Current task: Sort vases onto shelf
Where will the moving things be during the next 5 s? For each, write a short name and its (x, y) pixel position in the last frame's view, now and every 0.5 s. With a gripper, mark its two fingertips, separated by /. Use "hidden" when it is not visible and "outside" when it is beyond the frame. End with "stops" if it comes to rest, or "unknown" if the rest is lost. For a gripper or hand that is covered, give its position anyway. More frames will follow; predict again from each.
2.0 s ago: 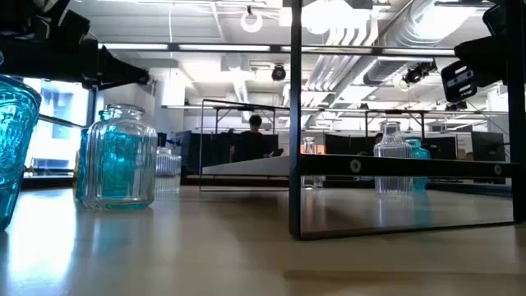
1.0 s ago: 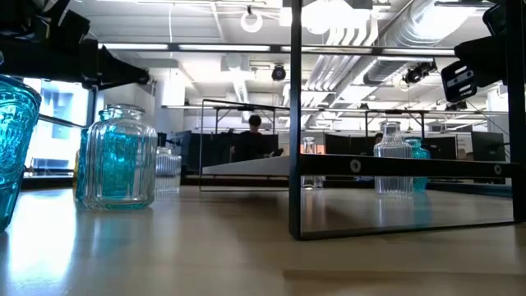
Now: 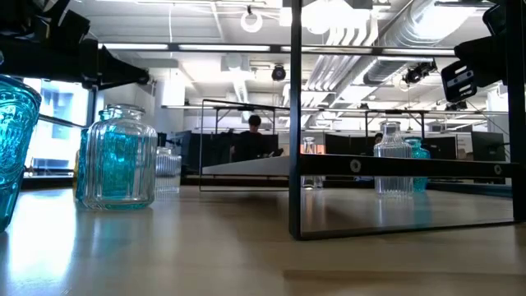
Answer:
robot's right gripper: (458, 52)/(458, 52) (458, 52)/(458, 52) (458, 52)/(458, 52) (456, 52)/(456, 52) (445, 37)/(445, 37) outside outside outside (373, 53)/(373, 53) (382, 89)/(383, 89) (385, 128)/(393, 126)

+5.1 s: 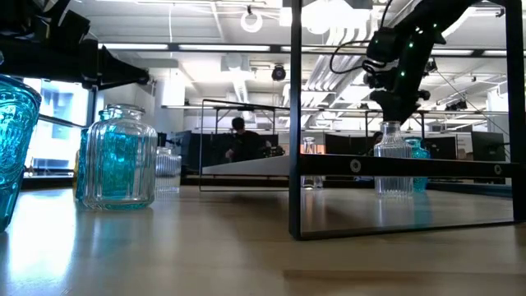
blue patterned glass vase: (414, 164) (414, 164) (414, 164) (414, 164) (415, 164) (417, 164) (417, 164) (416, 164) (417, 164) (394, 149) (366, 119)
robot's right gripper: (385, 131)/(393, 129) (384, 120)/(392, 118) (395, 107)/(404, 105) (395, 128)/(405, 126) (398, 133)/(409, 130) (405, 145)/(415, 142) (401, 147)/(410, 144) (407, 145)/(408, 145) (408, 143)/(409, 143) (389, 127)/(389, 127) (362, 83)/(362, 83)

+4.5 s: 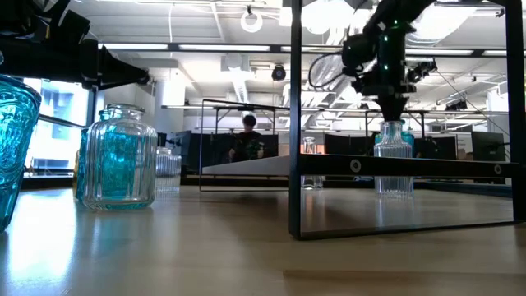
blue patterned glass vase: (394, 149) (366, 119) (338, 89) (360, 94) (381, 98) (404, 105) (410, 99) (407, 99) (399, 99) (395, 99) (393, 99)
robot's left gripper: (141, 78)/(147, 74) (141, 78)/(147, 74) (141, 78)/(147, 74) (141, 78)/(147, 74) (141, 78)/(147, 74) (141, 78)/(147, 74) (141, 78)/(147, 74) (141, 78)/(147, 74) (141, 78)/(147, 74) (144, 77)/(146, 64) (146, 72)/(143, 60)
robot's right gripper: (389, 127)/(389, 127) (362, 83)/(362, 83) (340, 65)/(340, 65) (346, 51)/(347, 51) (381, 39)/(381, 40) (400, 67)/(400, 68) (403, 60)/(403, 60) (402, 58)/(403, 59) (394, 57)/(394, 58) stops

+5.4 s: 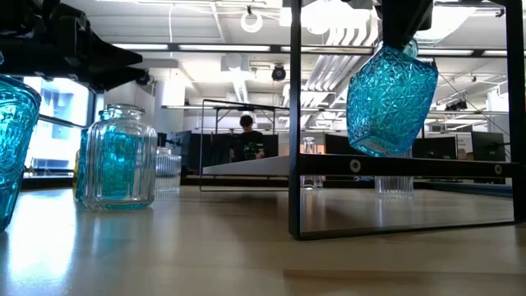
blue patterned glass vase: (392, 99) (391, 99) (390, 99) (390, 98) (390, 98) (390, 98) (388, 98) (387, 99) (390, 97) (402, 97) (414, 94)
robot's left gripper: (146, 72)/(143, 59) (146, 75)/(144, 61) (147, 49)/(145, 43) (166, 36)/(166, 36) (230, 53)/(230, 53) (295, 58)/(294, 58) (336, 71)/(336, 71) (346, 91)/(346, 91) (363, 77)/(364, 77) (367, 117)/(367, 117) (383, 114)/(383, 114)
robot's right gripper: (390, 58)/(390, 59) (389, 58)/(389, 59) (388, 58)/(388, 59) (388, 58)/(388, 59) (388, 58)/(388, 59) (388, 58)/(389, 59) (387, 59)/(388, 60) (386, 59)/(386, 60) (387, 56)/(388, 57) (393, 55)/(393, 56) (406, 48)/(407, 50)

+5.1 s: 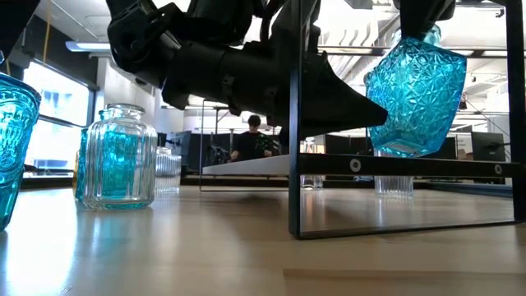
blue patterned glass vase: (416, 93) (419, 92) (422, 92) (423, 92) (425, 92) stops
robot's left gripper: (383, 114)/(383, 113) (385, 109)/(385, 109) (381, 122)/(382, 122) (372, 136)/(373, 135) (370, 138)/(370, 138) (369, 139)/(369, 139) (369, 140)/(369, 139) (358, 148)/(358, 148) (367, 133)/(367, 132) (381, 117)/(382, 117) (388, 108)/(388, 108)
robot's right gripper: (409, 45)/(409, 47) (407, 30)/(408, 37) (414, 28)/(415, 35) (421, 32)/(422, 39) (413, 29)/(414, 37) (415, 27)/(417, 40) (400, 1)/(402, 15) (388, 20)/(390, 26) (390, 36)/(390, 37) (384, 40)/(384, 40) (383, 40)/(383, 40)

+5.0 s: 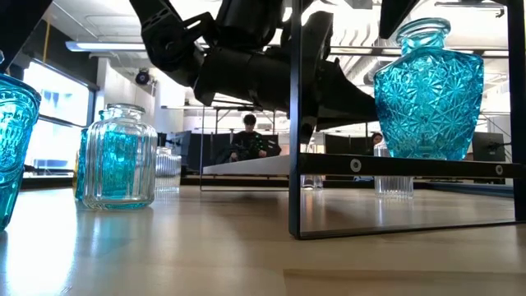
blue patterned glass vase: (428, 90) (434, 89) (439, 87) stops
robot's left gripper: (388, 108)/(388, 108) (395, 99)/(395, 99) (397, 95)/(397, 94) (387, 109)/(387, 109) (359, 96)/(360, 96) (268, 40)/(268, 40) (175, 10)/(175, 10) (154, 32)/(154, 32) (156, 35)/(156, 35) stops
robot's right gripper: (383, 40)/(383, 40) (383, 40)/(383, 40) (383, 39)/(383, 39) (381, 39)/(381, 39) (379, 40)/(379, 40) (376, 40)/(376, 40) (341, 67)/(341, 67) (329, 89)/(329, 89) (328, 93)/(328, 93) (315, 122)/(315, 122) (309, 122)/(309, 122)

